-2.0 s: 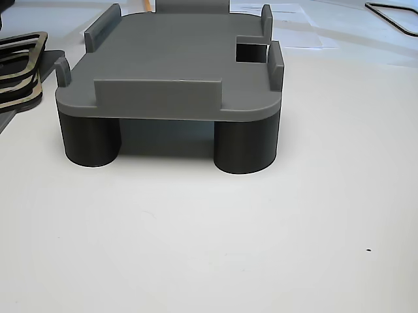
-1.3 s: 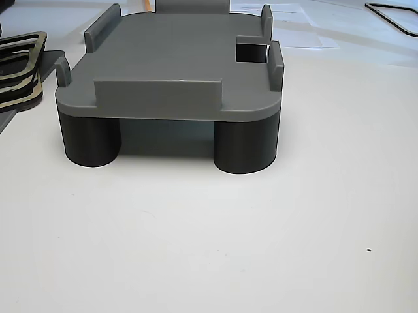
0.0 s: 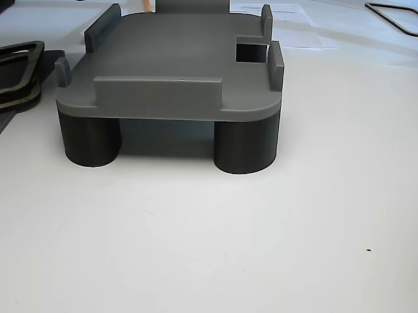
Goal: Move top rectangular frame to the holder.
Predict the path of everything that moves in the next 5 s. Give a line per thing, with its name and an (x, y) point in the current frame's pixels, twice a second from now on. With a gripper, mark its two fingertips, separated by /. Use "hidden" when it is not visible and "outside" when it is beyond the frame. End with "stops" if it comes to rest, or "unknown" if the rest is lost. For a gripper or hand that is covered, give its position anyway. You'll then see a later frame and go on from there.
black rectangular frame with tan adhesive backing: hidden hidden (199, 9) (191, 15) (182, 22) (179, 30) (178, 38) (177, 46) (177, 48) stops
black robot gripper: outside outside (101, 38)/(119, 33) (92, 45)/(110, 40) (82, 51)/(101, 47) (78, 55)/(98, 51) (74, 59)/(97, 55) (71, 63)/(95, 58) outside outside outside

